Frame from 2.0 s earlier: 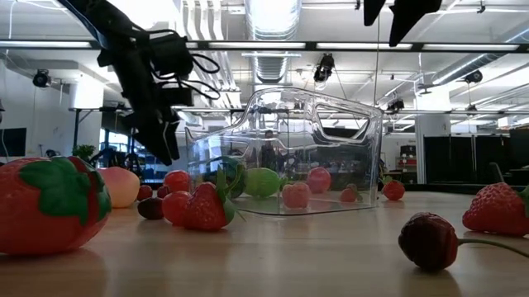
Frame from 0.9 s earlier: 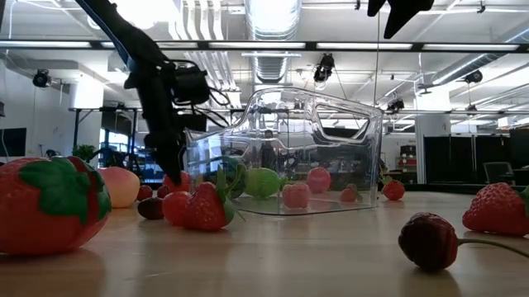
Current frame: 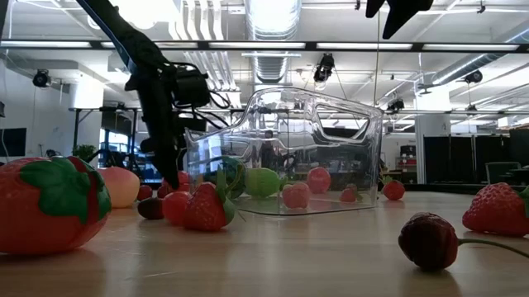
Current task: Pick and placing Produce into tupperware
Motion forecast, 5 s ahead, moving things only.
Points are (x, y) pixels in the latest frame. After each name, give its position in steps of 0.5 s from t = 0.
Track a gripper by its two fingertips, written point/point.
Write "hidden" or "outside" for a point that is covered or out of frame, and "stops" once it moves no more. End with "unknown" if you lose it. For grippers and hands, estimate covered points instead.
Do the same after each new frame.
red toy tomato: (177, 181) (196, 144) (228, 106) (243, 146) (292, 174) (328, 180) (312, 182) (308, 183) stops
red strawberry: (393, 189) (393, 189) (393, 189) (393, 189) (393, 189) (393, 189) (393, 189) (393, 189) (394, 189) (395, 188) (377, 153)
robot's left gripper: (180, 182)/(177, 186) (207, 98)/(207, 91) (242, 97)/(241, 88) (242, 133)/(244, 121) (244, 130)/(253, 115) (229, 84)/(235, 70) (208, 54)/(213, 36) (209, 59)/(215, 42) (211, 63)/(216, 45) (211, 65)/(217, 49) (199, 79)/(205, 67)
robot's right gripper: (370, 20)/(385, 39) (367, 21)/(383, 40) (356, 17)/(374, 39) (358, 23)/(378, 43) (357, 25)/(374, 43) (387, 62)/(408, 68) (393, 152)/(418, 157) (380, 181)/(416, 186) (381, 195)/(410, 198) (386, 198)/(407, 200) (364, 157)/(378, 163)

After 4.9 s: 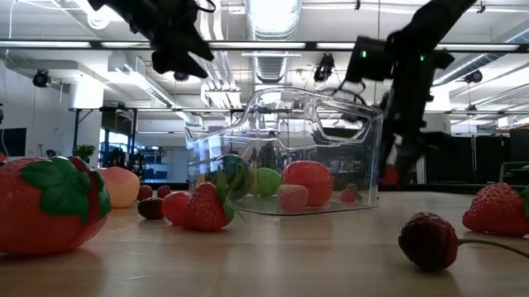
red strawberry: (390, 174) (323, 68) hidden hidden hidden hidden hidden hidden hidden hidden hidden
robot's left gripper: (205, 76)/(211, 61) (184, 102)/(193, 96) (179, 126)/(186, 123) (199, 146)/(197, 152) (195, 164)/(196, 173) (205, 153)/(206, 162) (213, 154)/(215, 159) (210, 158)/(211, 159) (207, 178)/(207, 180) (210, 179)/(211, 182) (210, 189)/(210, 192)
robot's right gripper: (376, 180)/(391, 184) (311, 69)/(322, 84) (284, 71)/(306, 92) (328, 24)/(352, 43) (346, 26)/(370, 43) (352, 38)/(376, 52) (361, 43)/(384, 55) (362, 44)/(385, 55) (365, 46)/(388, 56) stops

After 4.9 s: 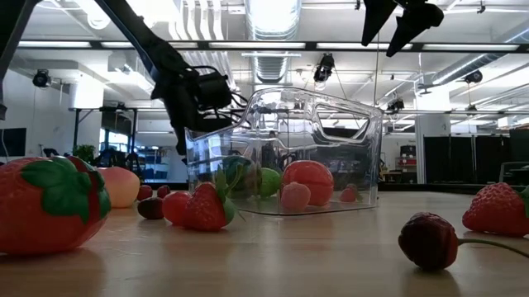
yellow toy pineapple: (209, 181) hidden hidden (228, 113) (233, 81) (235, 105) (231, 108) (246, 150) (259, 183) stops
robot's left gripper: (212, 186)/(211, 188) (211, 189)/(212, 192) (213, 185)/(214, 186) (226, 102)/(226, 90) (231, 97)/(230, 73) (229, 121)/(229, 99) (224, 126)/(224, 105) (230, 110)/(228, 79) (206, 43)/(212, 25) (196, 59)/(212, 54) (268, 37)/(277, 12)
robot's right gripper: (365, 47)/(388, 56) (365, 47)/(388, 56) (365, 47)/(388, 56) (365, 47)/(388, 56) (364, 45)/(387, 56) (379, 26)/(402, 52) (386, 35)/(416, 61) (397, 47)/(438, 67) (394, 80)/(430, 84) (323, 94)/(344, 112) (306, 102)/(324, 117)

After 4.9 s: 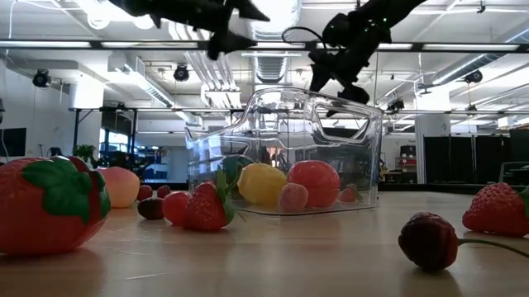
robot's left gripper: (261, 40)/(271, 18) (270, 26)/outside (275, 5)/outside (279, 1)/outside (276, 25)/outside (262, 58)/(256, 15) (262, 57)/(256, 14) (259, 50)/(248, 4) stops
robot's right gripper: (308, 101)/(327, 116) (319, 120)/(334, 132) (338, 159)/(352, 171) (349, 154)/(361, 169) (449, 143)/(437, 167) outside/(499, 134) outside outside outside outside outside

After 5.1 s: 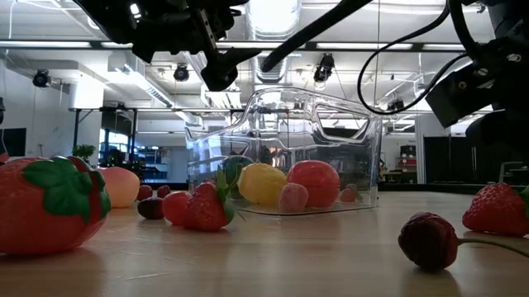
red strawberry: hidden hidden (442, 87) (331, 82) (353, 189) stops
robot's left gripper: (259, 49)/(248, 4) (259, 49)/(248, 4) (259, 50)/(248, 4) (247, 36)/outside (244, 41)/outside (246, 38)/outside (229, 90)/(234, 60) (191, 142)/(206, 134) (199, 170)/(214, 166) (197, 181)/(213, 178) (199, 183)/(215, 182)
robot's right gripper: outside outside (446, 94)/(440, 101) (329, 83)/(335, 95) (317, 74)/(328, 89) (351, 89)/(370, 94) (351, 90)/(371, 95) (352, 97)/(370, 100) (353, 100)/(370, 102) stops

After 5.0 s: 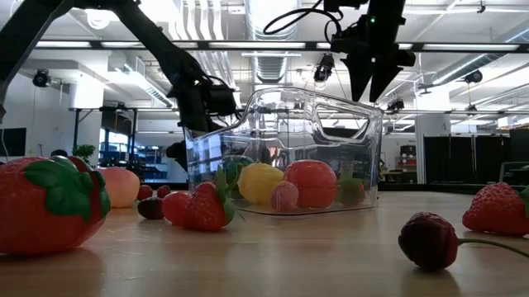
robot's left gripper: (199, 183)/(215, 182) (199, 188)/(215, 186) (205, 187)/(214, 186) (204, 186)/(210, 185) (235, 118)/(238, 110) (241, 107)/(245, 90) (240, 106)/(249, 81) (222, 76)/(234, 57) (204, 71)/(216, 54) stops
robot's right gripper: (357, 101)/(372, 101) (357, 101)/(372, 101) (357, 101)/(373, 101) (358, 101)/(373, 101) (359, 101)/(374, 101) (364, 102)/(379, 102) (374, 105)/(389, 104) (330, 136)/(349, 139) (318, 142)/(336, 142) (312, 163)/(338, 167) (301, 176)/(326, 179)

